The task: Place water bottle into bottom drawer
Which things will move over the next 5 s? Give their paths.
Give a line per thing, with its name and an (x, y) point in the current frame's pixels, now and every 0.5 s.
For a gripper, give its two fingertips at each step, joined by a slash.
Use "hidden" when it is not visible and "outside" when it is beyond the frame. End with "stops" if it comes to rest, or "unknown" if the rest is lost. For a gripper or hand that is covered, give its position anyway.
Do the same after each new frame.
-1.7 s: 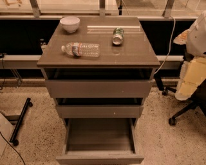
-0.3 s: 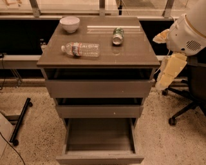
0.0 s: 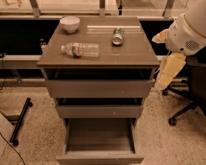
robot gripper with yellow fingers: (158, 88)/(153, 40) (145, 85)/(145, 40) (133, 79)/(135, 39) (123, 73)/(126, 37) (116, 67)/(120, 35) (108, 63)/(112, 34) (99, 58)/(105, 31) (91, 56)/(97, 31) (88, 58)/(94, 33) (83, 60)/(91, 37) (81, 59)/(87, 41)

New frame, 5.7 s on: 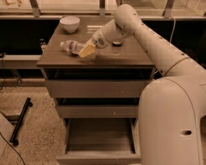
clear plastic water bottle: (79, 49) (79, 48) (83, 50) (94, 67) (104, 89) (110, 108) (109, 114) (108, 117) (106, 120) (105, 124) (104, 128)
robot gripper with yellow fingers: (80, 56)/(83, 46) (82, 55)/(84, 45) (86, 57)/(89, 46) (100, 75)/(101, 63) (109, 97)/(111, 84) (115, 117)/(116, 104) (113, 122)/(115, 110) (111, 124)/(113, 113) (110, 127)/(111, 117) (108, 130)/(110, 121) (106, 134)/(108, 126)

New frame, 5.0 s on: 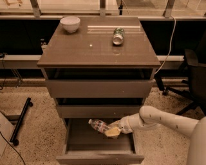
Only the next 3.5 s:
clear plastic water bottle: (104, 128) (104, 130) (104, 132) (104, 133) (103, 134) (103, 136) (104, 137) (105, 139)
robot gripper with yellow fingers: (106, 134)/(108, 126) (106, 136)/(108, 128) (106, 137)/(108, 130) (105, 139)/(107, 132) (105, 140)/(107, 133) (104, 141)/(107, 134) (104, 142)/(107, 135) (104, 144)/(107, 135)

